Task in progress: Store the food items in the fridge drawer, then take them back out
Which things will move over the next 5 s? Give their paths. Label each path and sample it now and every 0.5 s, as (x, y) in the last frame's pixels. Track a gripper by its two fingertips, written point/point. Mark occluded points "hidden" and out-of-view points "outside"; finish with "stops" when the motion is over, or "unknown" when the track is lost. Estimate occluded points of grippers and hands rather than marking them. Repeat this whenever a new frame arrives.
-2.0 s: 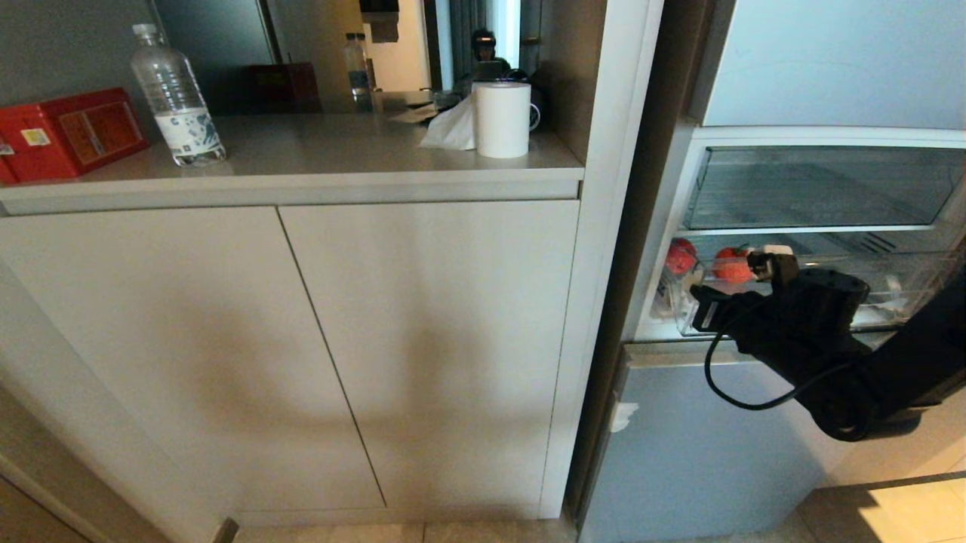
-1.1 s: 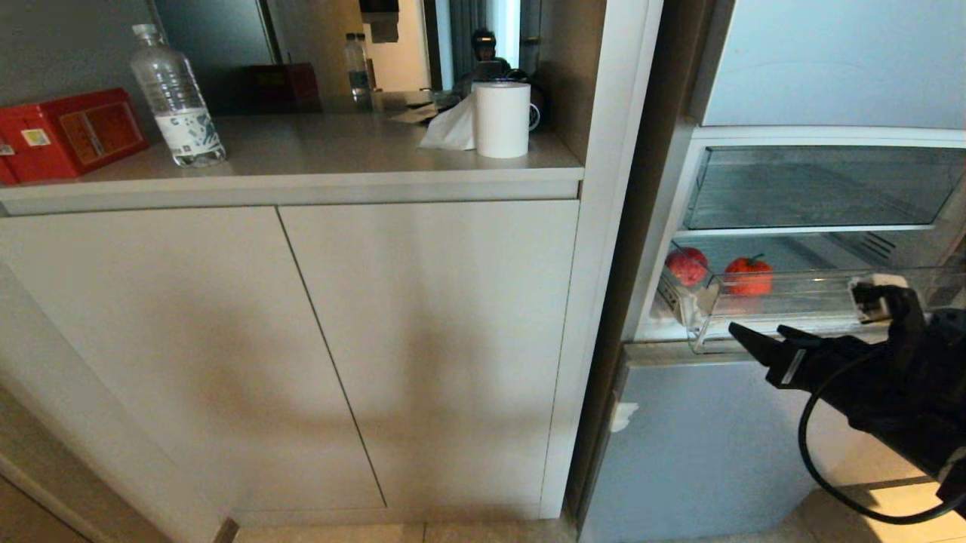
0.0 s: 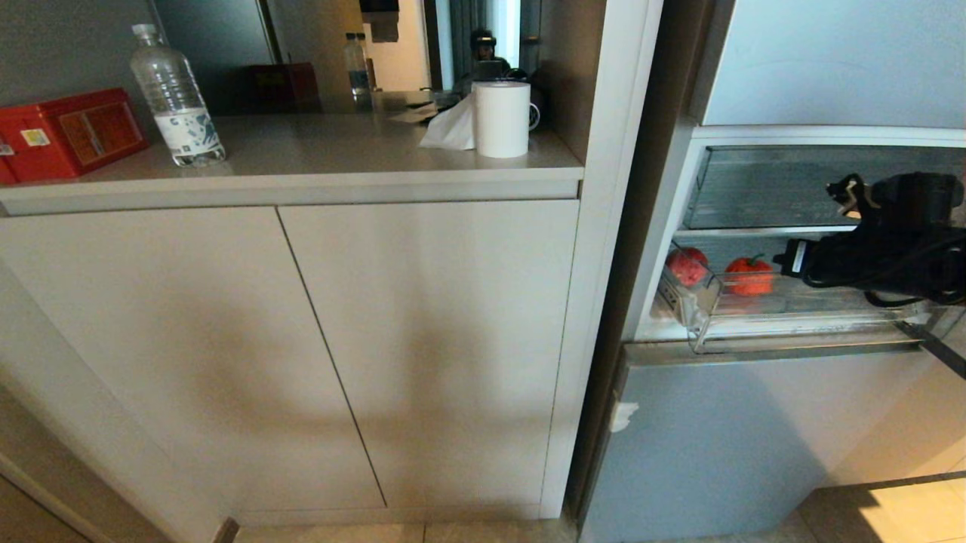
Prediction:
clear plastic fridge drawer: (824, 299) (828, 304) (832, 309) (837, 317) (843, 326) (846, 330) (849, 336) stops
small orange pumpkin: (749, 276) (755, 284) (764, 292) (776, 301) (789, 313) (796, 319) (803, 325) stops
red apple: (687, 267) (692, 273) (698, 280) (709, 289) (719, 299) (724, 305) (730, 311) stops
robot's right gripper: (768, 254)/(770, 254) (759, 266)/(759, 266) (791, 278)/(792, 278) (810, 286)/(811, 286) (859, 299)/(861, 300) (879, 312)/(881, 313) (874, 300)/(876, 300) (887, 329)/(889, 329) (901, 328)/(902, 329) (844, 294)/(864, 301) (797, 286)/(842, 296)

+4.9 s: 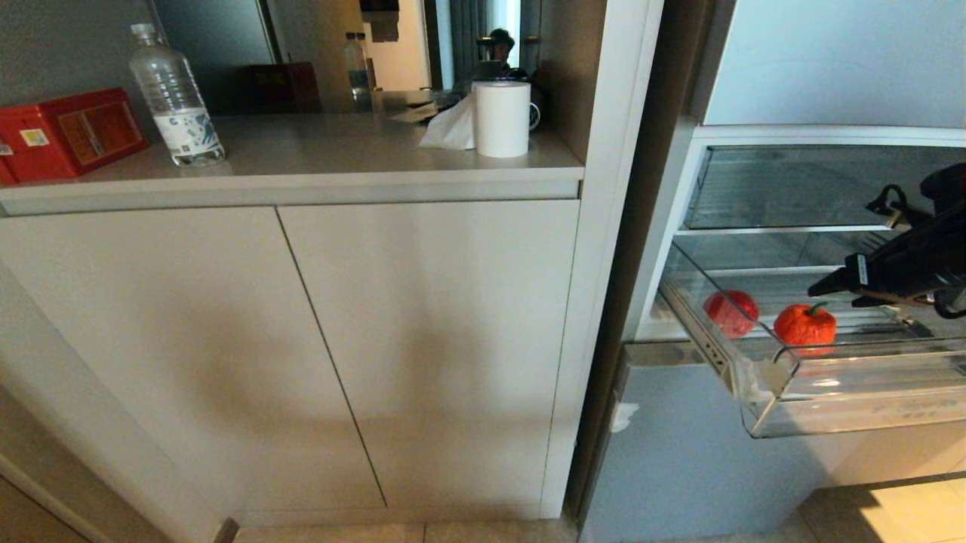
clear plastic fridge drawer: (851, 338) (851, 338) (851, 338) (851, 338) (851, 338) (851, 338) (851, 338) (851, 338) (851, 338) (831, 333) (745, 314)
small orange pumpkin: (806, 329) (806, 329) (804, 329) (811, 324) (839, 304) (880, 289) hidden hidden hidden hidden hidden
red apple: (732, 314) (732, 314) (732, 314) (732, 314) (732, 314) (732, 314) (732, 314) (730, 314) (729, 314) (714, 310) (645, 299)
robot's right gripper: (802, 285)/(845, 295) (778, 291)/(829, 302) (757, 300)/(810, 311) (766, 305)/(799, 312) (783, 276)/(817, 285) (834, 258)/(874, 268) (961, 268)/outside outside outside outside outside

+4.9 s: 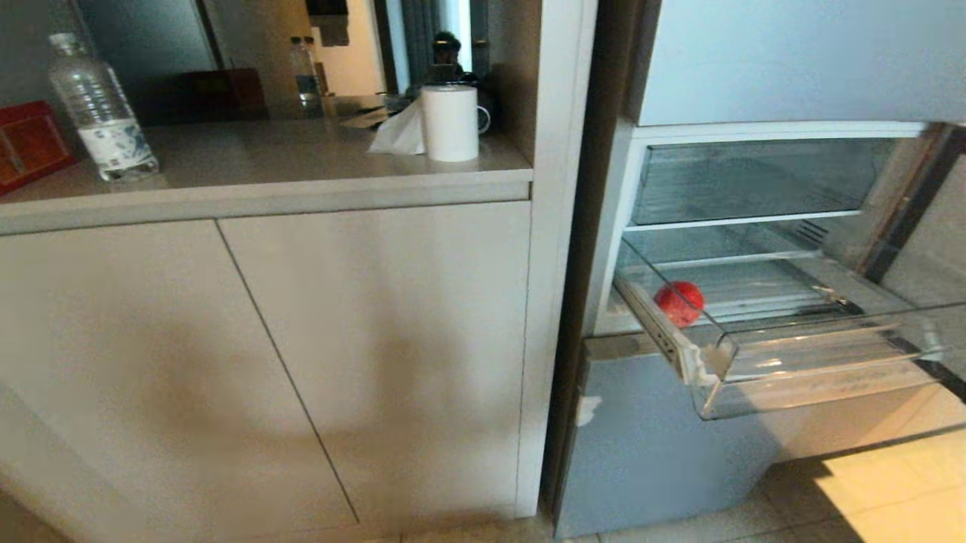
clear plastic fridge drawer: (785, 321) (636, 295) (534, 290) (443, 291) (382, 301) (365, 332) (353, 353) stops
red apple: (679, 303) (552, 289) (460, 294) (377, 304) (320, 322) (295, 359) (278, 383) stops

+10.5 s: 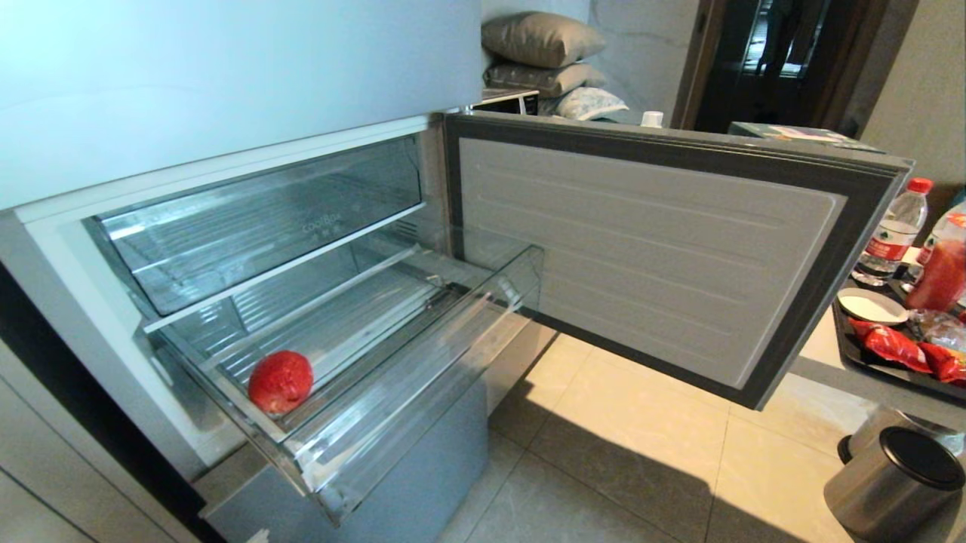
clear plastic fridge drawer: (356, 353) (473, 340) (610, 340) (733, 357) (750, 362) stops
red apple: (281, 382) (392, 352) (511, 339) (607, 343) (623, 345) stops
robot's right gripper: outside outside outside outside outside outside (836, 279)/(839, 279) (693, 309)/(735, 318) (635, 320)/(689, 334) (602, 328)/(658, 343) (593, 333)/(650, 347)

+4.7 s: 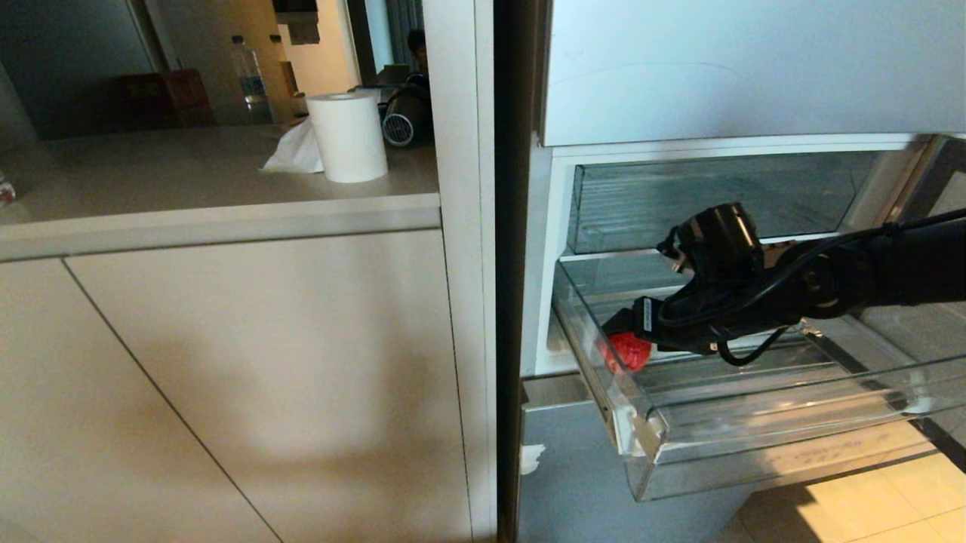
clear plastic fridge drawer: (750, 362) (750, 362) (750, 362) (750, 362) (750, 362) (750, 362) (750, 362) (728, 358) (614, 340) (485, 338) (353, 355)
red apple: (623, 345) (627, 345) (629, 345) (647, 334) (723, 333) (934, 361) (955, 529) hidden hidden hidden hidden
robot's right gripper: (597, 327)/(653, 342) (592, 336)/(649, 350) (598, 343)/(639, 353) (610, 328)/(651, 339) (668, 324)/(713, 337) (908, 361)/(952, 364) outside outside stops

